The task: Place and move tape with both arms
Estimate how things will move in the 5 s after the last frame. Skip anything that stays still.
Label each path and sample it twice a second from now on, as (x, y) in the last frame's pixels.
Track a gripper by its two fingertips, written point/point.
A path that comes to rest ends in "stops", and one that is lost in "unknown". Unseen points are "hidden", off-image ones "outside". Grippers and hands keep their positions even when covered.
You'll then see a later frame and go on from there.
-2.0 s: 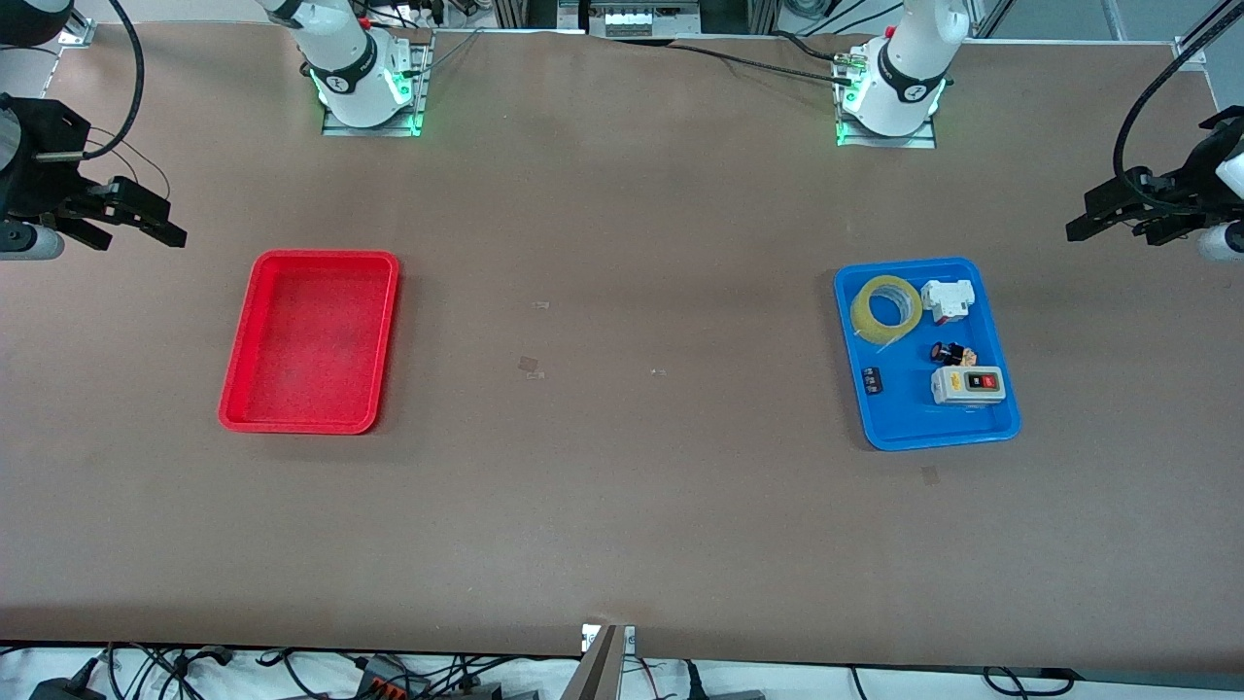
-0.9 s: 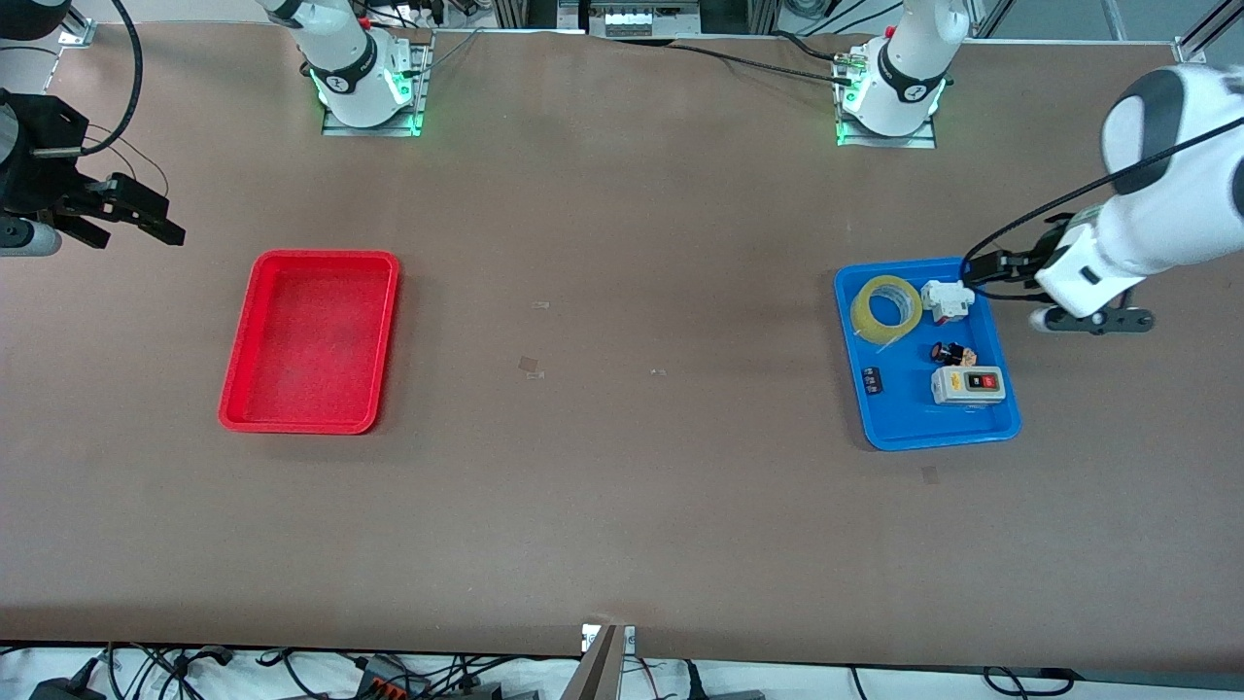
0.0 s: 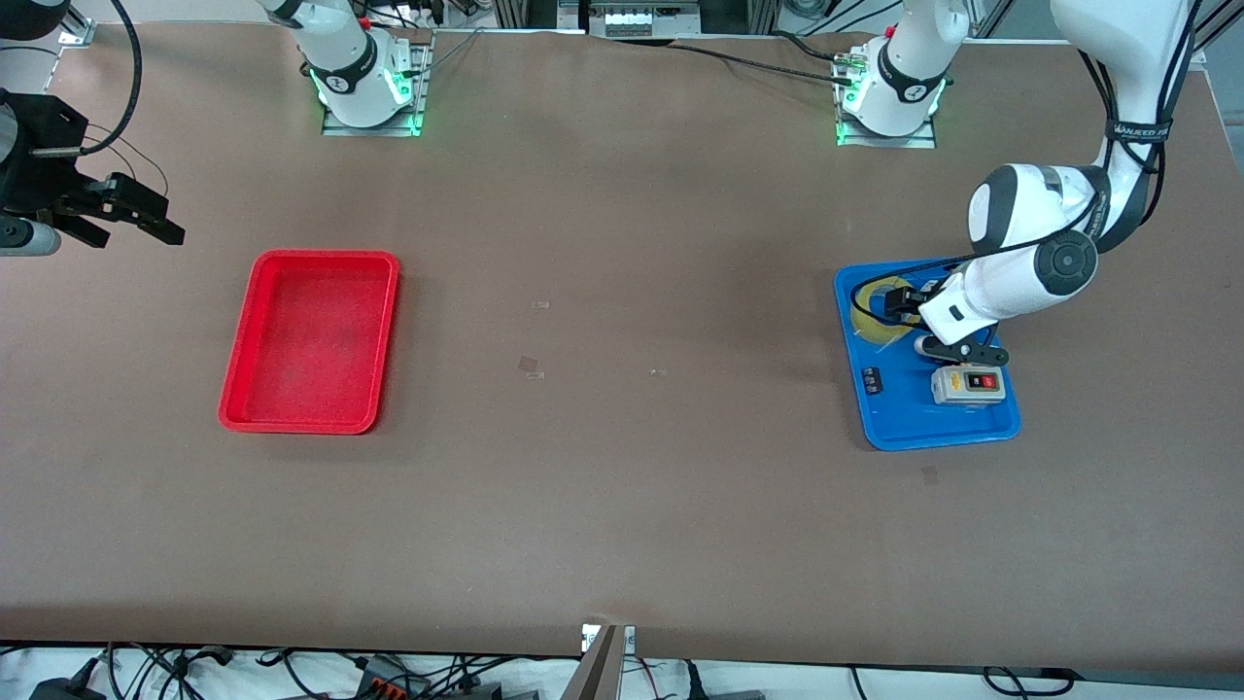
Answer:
yellow tape roll: (886, 309) (886, 309) (888, 315) (900, 321) (756, 317) (628, 305) (599, 311) stops
robot's left gripper: (892, 311)/(943, 319) (890, 314)/(931, 321) (913, 317)/(925, 319) (927, 320)/(940, 322) (781, 309)/(793, 307) (649, 293)/(660, 289) (613, 304)/(632, 294) (650, 315)/(697, 284) (818, 309)/(873, 280) (897, 280)/(960, 261) (1003, 227)/(1076, 230)
robot's right gripper: (95, 234)/(169, 234) (94, 234)/(169, 234) (94, 234)/(169, 234) (93, 234)/(168, 234) (90, 235)/(164, 236) (91, 236)/(165, 236) (95, 230)/(168, 231) (97, 238)/(171, 238) (210, 285)/(274, 277) (402, 327)/(459, 312) (527, 325)/(580, 321)

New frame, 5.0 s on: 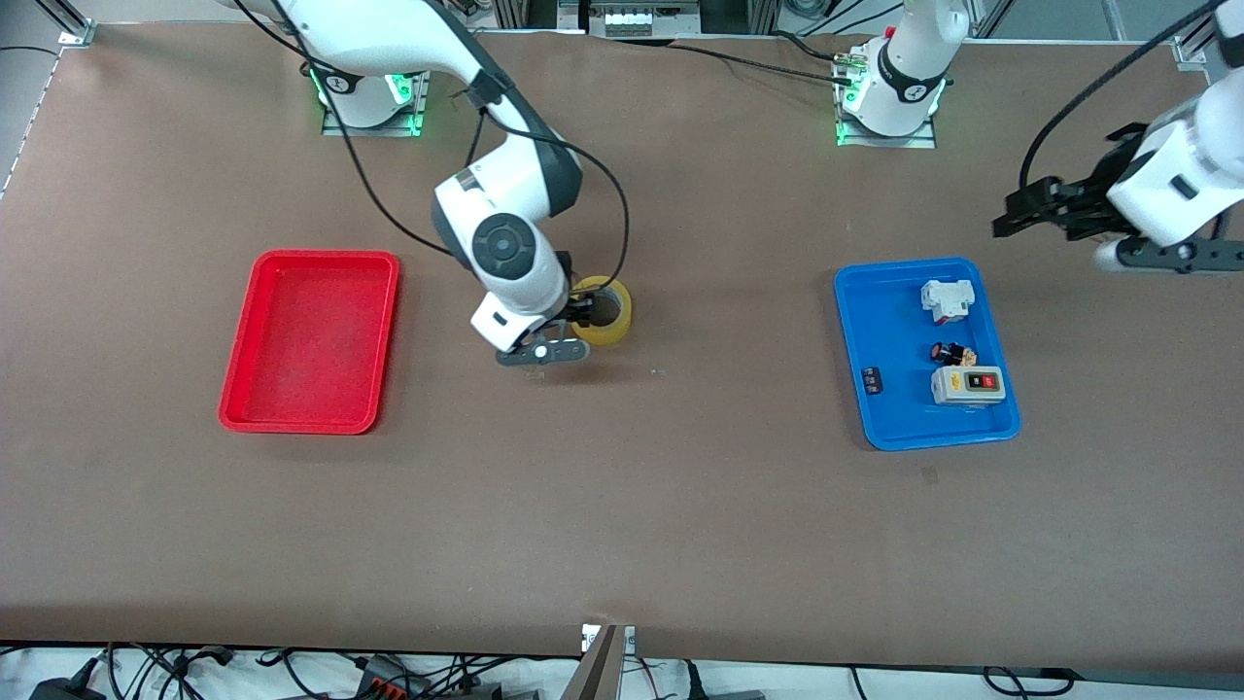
yellow tape roll: (599, 311) (599, 311) (598, 311) (596, 314) (489, 346) (392, 342) (315, 333) stops
robot's left gripper: (1003, 227)/(1076, 230) (1066, 235)/(1153, 250) (1059, 239)/(1143, 253) (1059, 232)/(1143, 241) (1058, 235)/(1141, 243) (1056, 235)/(1138, 244) (1063, 233)/(1148, 242) stops
robot's right gripper: (527, 325)/(580, 321) (548, 314)/(598, 311) (545, 311)/(594, 308) (564, 309)/(576, 309) (465, 337)/(477, 339) (286, 345)/(299, 346) (281, 324)/(292, 325) (258, 329)/(297, 332) (133, 289)/(203, 294) (99, 306)/(173, 310) (78, 324)/(151, 329)

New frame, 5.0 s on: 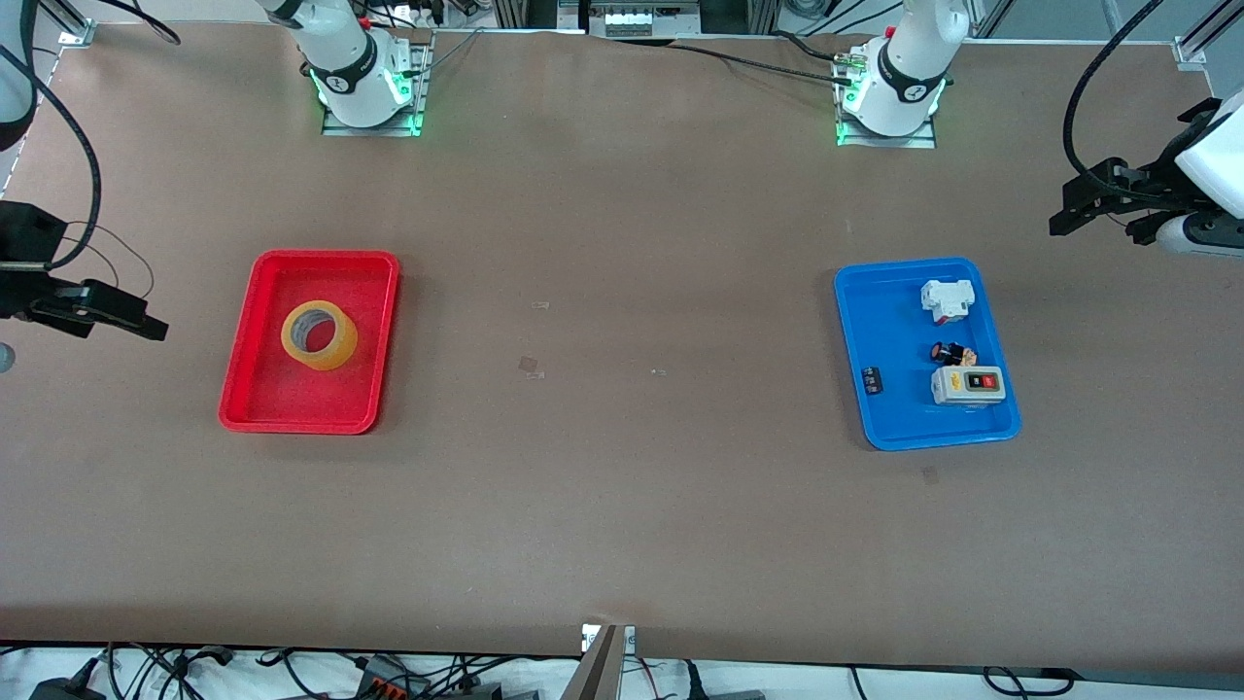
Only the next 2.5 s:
robot's right gripper: (78, 324)/(151, 329) (87, 314)/(161, 315) (96, 263)/(169, 264) (98, 254)/(170, 255) stops

